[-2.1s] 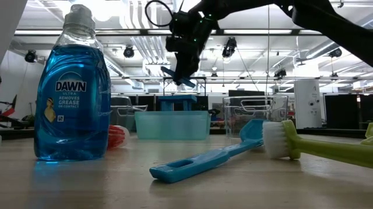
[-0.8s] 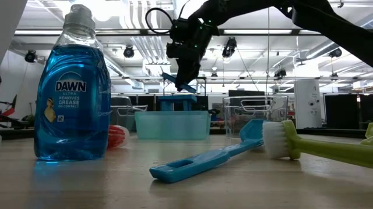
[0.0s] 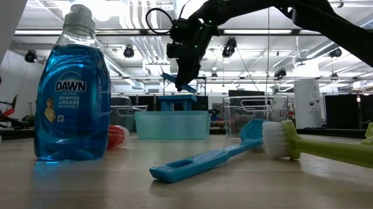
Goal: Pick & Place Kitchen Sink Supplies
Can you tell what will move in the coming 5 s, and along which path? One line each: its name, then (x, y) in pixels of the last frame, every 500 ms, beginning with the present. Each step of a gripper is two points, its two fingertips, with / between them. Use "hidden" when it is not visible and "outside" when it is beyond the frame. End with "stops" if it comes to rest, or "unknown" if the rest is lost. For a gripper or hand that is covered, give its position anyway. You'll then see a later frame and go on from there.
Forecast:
blue sponge: (179, 83) (180, 86) (179, 90) stops
robot's right gripper: (177, 87)/(179, 90) (178, 90)/(180, 93) (177, 89)/(179, 93) (176, 89)/(178, 93) (177, 89)/(180, 92) (176, 83)/(179, 86) (173, 67)/(177, 73) (168, 37)/(174, 49) outside/(170, 16) outside outside

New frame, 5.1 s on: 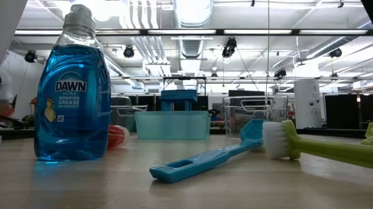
robot's right gripper: outside outside outside outside/(222, 20) (218, 30)/(240, 45) (255, 43)/(283, 56) (278, 63)/(311, 74) (282, 90)/(316, 97) (294, 132)/(328, 135) (301, 153)/(334, 153) (294, 151)/(328, 153)

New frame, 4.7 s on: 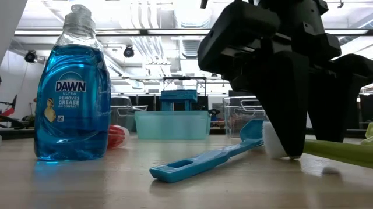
green dish brush: (322, 147) (322, 147) (321, 147) (308, 134) (293, 90) (256, 55) (230, 47) (242, 64) (253, 82) (255, 99) (256, 114)
blue dish brush: (214, 153) (214, 153) (214, 153) (208, 152) stops
robot's right gripper: (295, 151)/(329, 153) (293, 151)/(327, 153) (301, 152)/(311, 152) (281, 140)/(284, 141) (247, 100)/(249, 100) (206, 55)/(207, 56) (214, 48)/(215, 48) (233, 65)/(234, 65) (241, 83)/(242, 83) (242, 99)/(243, 99) (244, 110)/(245, 110)

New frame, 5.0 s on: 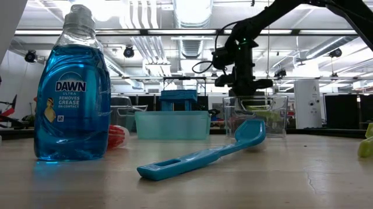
green dish brush: (256, 113) (254, 121) (254, 124) (253, 127) stops
robot's right gripper: (244, 109)/(244, 109) (243, 117)/(244, 117) (243, 120)/(244, 120) (243, 122)/(247, 122) (236, 107)/(240, 108) (220, 70)/(225, 73) (197, 16)/(200, 21) outside outside (192, 4)/(182, 22) (225, 44)/(207, 57)

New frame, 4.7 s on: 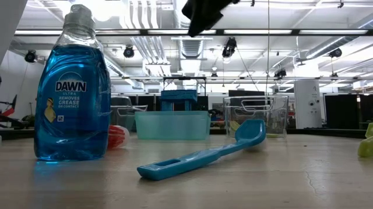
blue dish brush: (206, 152) (206, 152) (206, 152) (206, 152) (205, 152) (200, 150) (200, 146) (194, 107) (230, 89) (237, 64) (238, 47)
robot's right gripper: (205, 17)/(192, 34) (233, 64)/(214, 73) (239, 86)/(215, 91) (230, 138)/(204, 135) (231, 160)/(205, 154) (224, 159)/(208, 156) (216, 153)/(212, 152) (205, 111)/(202, 112) (236, 92)/(232, 94) (241, 67)/(238, 70) (224, 46)/(226, 49)

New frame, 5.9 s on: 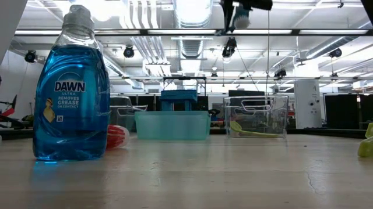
blue dish brush: (235, 21) (242, 52) (251, 77) (253, 94) (250, 103) (251, 108) (257, 113) (262, 124) (262, 128) stops
robot's right gripper: (227, 33)/(231, 33) (240, 63)/(243, 63) (245, 88)/(248, 87) (249, 102)/(252, 102) (241, 107)/(244, 107) (242, 109)/(246, 108) (250, 117)/(253, 116) (250, 121)/(256, 120) (240, 104)/(245, 104) (242, 55)/(244, 57) (254, 27)/(255, 32)

